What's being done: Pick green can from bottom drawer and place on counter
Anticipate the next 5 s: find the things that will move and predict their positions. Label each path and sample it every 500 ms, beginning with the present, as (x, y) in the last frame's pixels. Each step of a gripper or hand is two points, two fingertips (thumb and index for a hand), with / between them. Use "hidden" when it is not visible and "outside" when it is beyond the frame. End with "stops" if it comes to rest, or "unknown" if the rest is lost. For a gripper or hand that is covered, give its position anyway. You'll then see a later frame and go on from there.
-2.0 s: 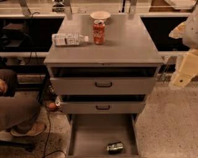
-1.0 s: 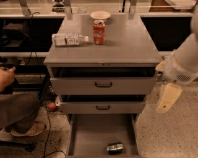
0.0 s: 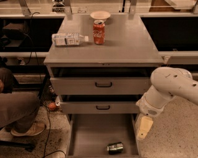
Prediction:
robot gripper: (136, 104)/(139, 139) (135, 113)/(139, 146) (133, 121)/(137, 152) (132, 121)/(136, 152) (125, 118)/(131, 148) (121, 119)/(128, 148) (117, 120)/(124, 147) (115, 122)/(123, 148) (114, 124)/(122, 149) (113, 126)/(121, 151) (112, 130)/(119, 151)
human hand on the right: outside (1, 44)/(4, 48) outside outside (0, 54)/(2, 60) outside outside outside (4, 60)/(7, 65) (8, 63)/(11, 69) (8, 64)/(11, 69)

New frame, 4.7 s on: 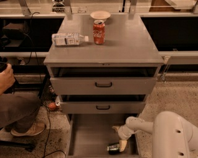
green can: (115, 147) (113, 147) (111, 146) (109, 146) (109, 145) stops
robot gripper: (112, 127)/(121, 151) (112, 131)/(119, 150) (111, 135)/(117, 150) (111, 138)/(115, 149) (111, 137)/(115, 148) (111, 136)/(116, 150) (111, 135)/(118, 152) (109, 131)/(120, 154) (106, 131)/(119, 154) (105, 136)/(115, 153) (104, 140)/(111, 152)
human hand on the right: (9, 64)/(12, 70) (8, 64)/(11, 69) (6, 63)/(9, 68) (6, 63)/(9, 68) (8, 61)/(10, 69) (6, 61)/(8, 68) (4, 60)/(7, 66) (0, 62)/(2, 67) (0, 68)/(2, 72) (0, 66)/(2, 70) (0, 63)/(2, 68)

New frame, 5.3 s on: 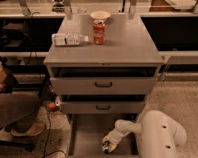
green can: (108, 144) (109, 143) (111, 140) (120, 135) (126, 131) (133, 130) (141, 127) (142, 127) (143, 123) (149, 109) (157, 92)
robot gripper: (103, 142)/(109, 152) (103, 141)/(109, 151) (105, 138)/(112, 149) (113, 132)/(120, 143) (120, 127)/(127, 140) (126, 126)/(132, 139) (133, 123)/(141, 138) (134, 122)/(143, 138) (135, 118)/(144, 135) (140, 104)/(149, 121) (147, 89)/(157, 105)
human hand on the right: (0, 62)/(2, 67) (0, 67)/(2, 71) outside outside outside outside outside outside outside outside outside

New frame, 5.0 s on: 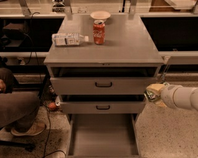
green can: (157, 92) (160, 88) (169, 76) (172, 68) (172, 62) (168, 52) (160, 45) (155, 42) (151, 40) (148, 41) (145, 42)
robot gripper: (147, 89)/(157, 105) (149, 85)/(160, 101) (157, 73)/(169, 89) (160, 66)/(170, 82) (160, 60)/(170, 76) (156, 51)/(167, 65) (149, 46)/(163, 57) (144, 44)/(159, 53) (140, 43)/(155, 51) (137, 43)/(152, 51) (134, 43)/(150, 50)

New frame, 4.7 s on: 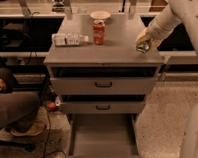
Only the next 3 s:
green can: (147, 41) (144, 42) (142, 43) (141, 43) stops
robot gripper: (136, 43)/(151, 51) (133, 43)/(149, 50) (130, 42)/(150, 49) (127, 40)/(153, 48) (124, 39)/(156, 48) (127, 33)/(159, 47) (130, 28)/(161, 47)

